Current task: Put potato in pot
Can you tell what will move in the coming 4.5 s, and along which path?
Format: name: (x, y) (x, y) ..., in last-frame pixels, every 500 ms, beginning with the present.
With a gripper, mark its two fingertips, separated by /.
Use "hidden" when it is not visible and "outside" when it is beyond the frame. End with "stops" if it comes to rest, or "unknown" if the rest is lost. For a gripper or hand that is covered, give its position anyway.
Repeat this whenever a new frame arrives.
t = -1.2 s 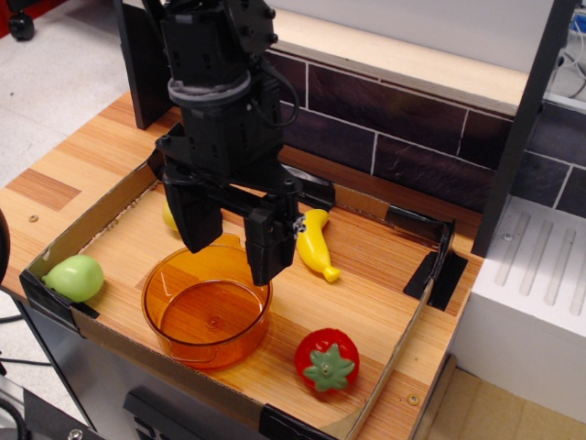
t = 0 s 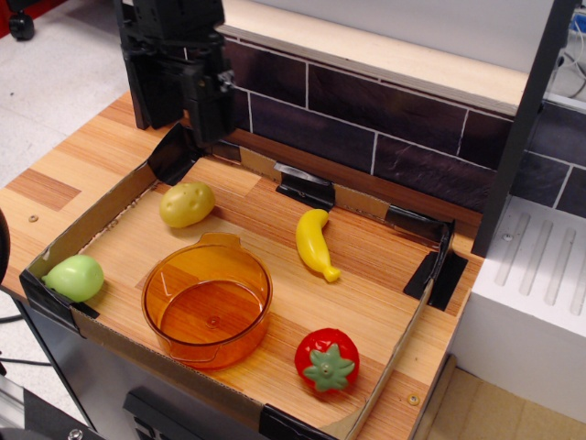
yellow toy potato: (188, 204) (188, 204) (188, 205) (188, 207) (188, 189) (189, 165) (181, 162) (201, 218) (220, 302) (225, 317)
black robot gripper: (166, 123)/(208, 143) (158, 136)/(192, 159) (158, 160)/(188, 185) (169, 202)/(201, 227) (171, 192)/(205, 215) (170, 169)/(208, 190) (163, 167)/(204, 187) (184, 218)/(222, 245) (206, 254)/(246, 291) (201, 204)/(247, 233)

